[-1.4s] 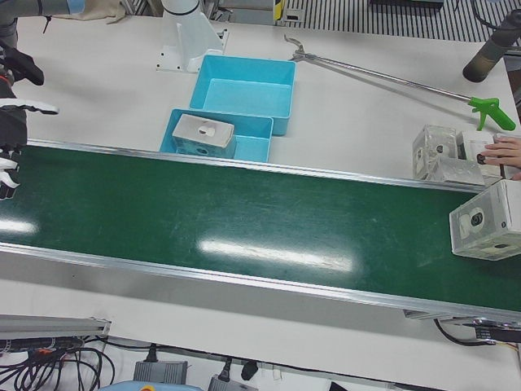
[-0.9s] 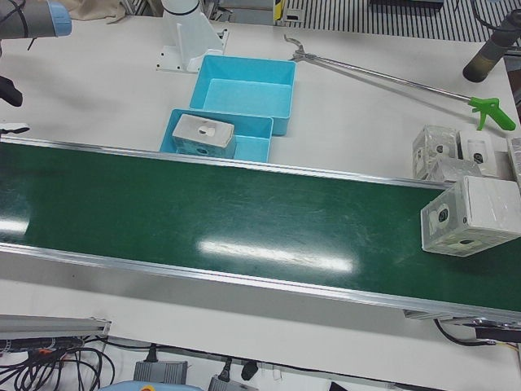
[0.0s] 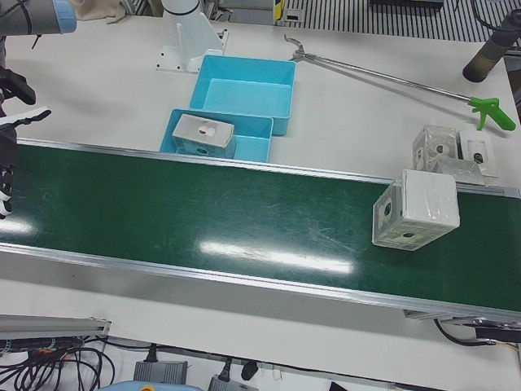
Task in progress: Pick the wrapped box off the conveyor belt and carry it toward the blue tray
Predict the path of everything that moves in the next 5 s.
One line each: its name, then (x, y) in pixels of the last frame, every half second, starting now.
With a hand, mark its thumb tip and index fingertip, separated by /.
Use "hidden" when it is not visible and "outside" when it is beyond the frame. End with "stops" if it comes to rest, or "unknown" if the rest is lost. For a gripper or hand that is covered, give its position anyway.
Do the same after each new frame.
large white wrapped box: (415, 210) (392, 207) (365, 204) (339, 201) (314, 198) (294, 196) (249, 191) (224, 188) (198, 186) (172, 183) (145, 180)
black and white robot hand: (50, 112)/(10, 198) (64, 116)/(24, 199) (65, 117)/(26, 200) (66, 118)/(29, 201) (66, 119)/(29, 202) (61, 121)/(23, 204) stops

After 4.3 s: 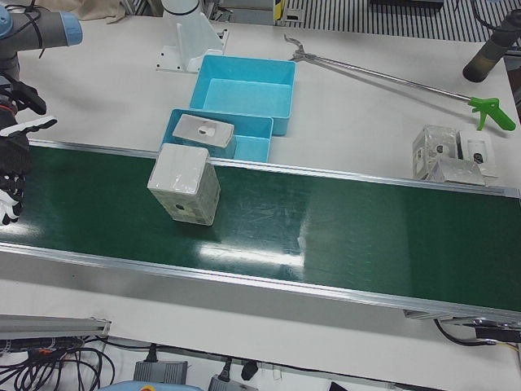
large white wrapped box: (185, 184) (158, 181) (131, 178) (107, 175) (86, 173) (70, 170) (55, 165) (53, 146) (67, 109) (100, 90) (179, 116)
black and white robot hand: (57, 121)/(18, 203) (58, 123)/(20, 204) (59, 125)/(22, 205) (64, 129)/(29, 208) (66, 131)/(32, 209) (67, 135)/(40, 206) (67, 143)/(55, 199) (70, 130)/(69, 179) (75, 91)/(82, 143) (96, 61)/(111, 119) (159, 57)/(180, 128)

